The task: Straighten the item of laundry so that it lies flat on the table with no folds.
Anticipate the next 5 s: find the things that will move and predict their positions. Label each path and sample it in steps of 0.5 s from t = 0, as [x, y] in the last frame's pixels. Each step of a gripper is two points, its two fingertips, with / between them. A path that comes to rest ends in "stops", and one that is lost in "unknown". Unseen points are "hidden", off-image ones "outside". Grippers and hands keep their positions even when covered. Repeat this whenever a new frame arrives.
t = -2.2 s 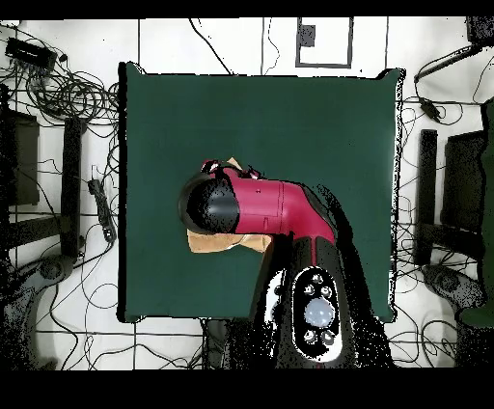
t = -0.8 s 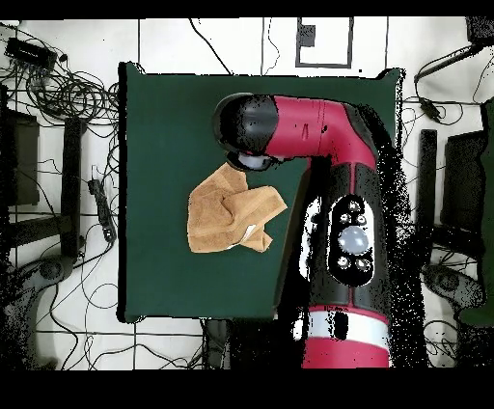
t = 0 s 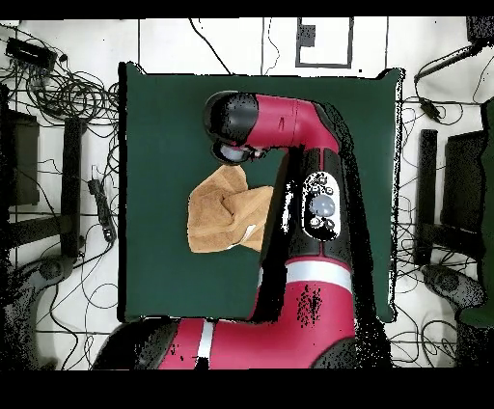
gripper: [239, 146]/[254, 152] [244, 132]/[259, 138] [230, 133]/[244, 139] [211, 129]/[226, 136] [229, 139]/[243, 146] [222, 166]/[235, 173] [217, 181]/[228, 189] [217, 178]/[228, 187] [218, 168]/[229, 177] [218, 165]/[230, 174] [219, 164]/[230, 173]

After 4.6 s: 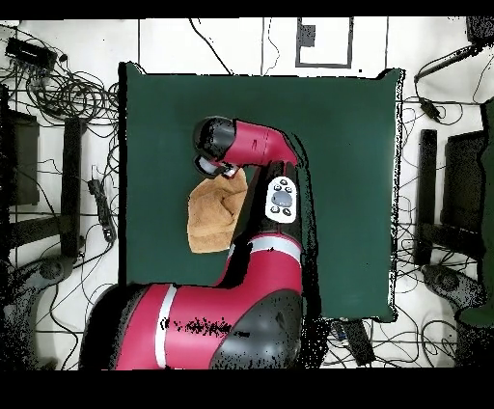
tan towel: [231, 211] [230, 211] [229, 209] [229, 207] [228, 203] [226, 194] [223, 184] [219, 168] [218, 161] stops
gripper: [219, 165]/[230, 173] [219, 164]/[230, 173] [222, 166]/[222, 166] [222, 165]/[222, 165] [220, 161]/[220, 161] [215, 151]/[215, 151] [211, 139]/[211, 139] [206, 123]/[206, 123] [208, 110]/[220, 117] [217, 108]/[230, 116] [229, 93]/[243, 102]

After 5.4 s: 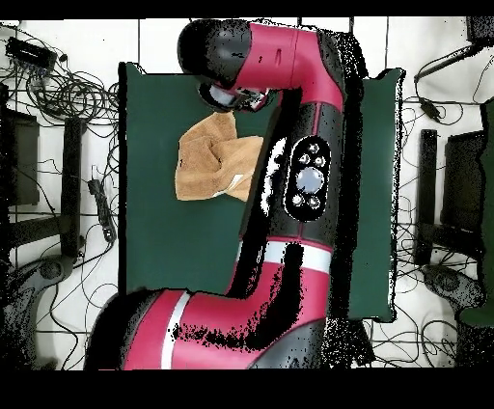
gripper: [244, 93]/[258, 104] [260, 125]/[274, 136] [272, 144]/[285, 155] [282, 144]/[295, 155] [265, 153]/[277, 164] [270, 150]/[282, 162] [278, 153]/[289, 164] [277, 151]/[287, 162] [271, 155]/[281, 166] [253, 154]/[263, 165] [252, 151]/[261, 162]

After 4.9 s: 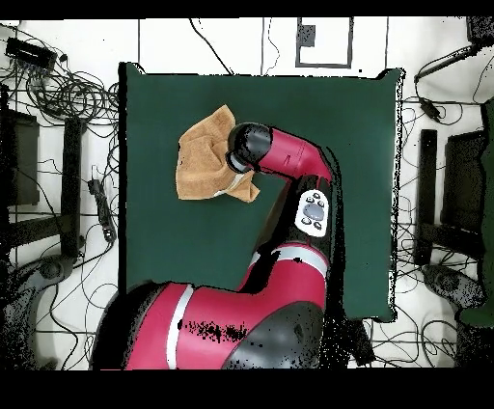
gripper: [252, 151]/[261, 162] [252, 151]/[261, 162] [251, 156]/[260, 167] [248, 162]/[258, 173] [249, 163]/[259, 174] [251, 167]/[261, 178] [254, 175]/[263, 186] [256, 173]/[265, 184] [257, 173]/[266, 184] [267, 172]/[276, 183] [275, 167]/[284, 179]

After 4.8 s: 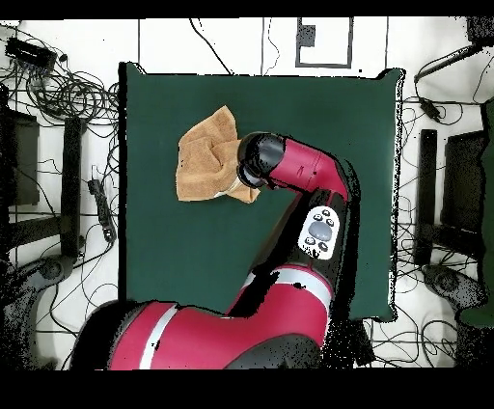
gripper: [270, 168]/[279, 180] [280, 166]/[289, 178] [277, 168]/[286, 180] [266, 159]/[275, 170] [260, 141]/[270, 152] [262, 140]/[272, 152] [262, 150]/[271, 162] [262, 167]/[272, 178] [264, 164]/[273, 175] [264, 163]/[273, 174] [264, 158]/[274, 169]

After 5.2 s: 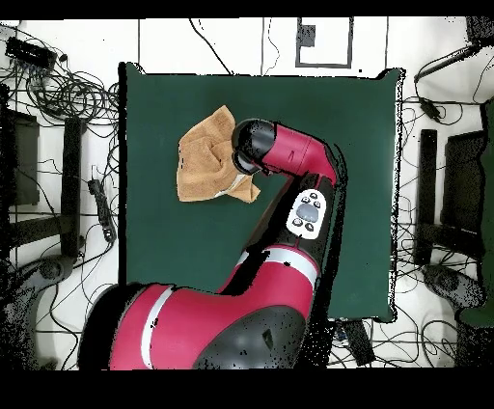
gripper: [264, 155]/[274, 166] [263, 153]/[272, 164] [262, 156]/[271, 167] [265, 156]/[268, 160] [265, 156]/[265, 156] [260, 162]/[260, 162] [242, 169]/[242, 169] [265, 155]/[275, 166] [292, 151]/[302, 163] [279, 142]/[288, 154] [260, 138]/[270, 150]

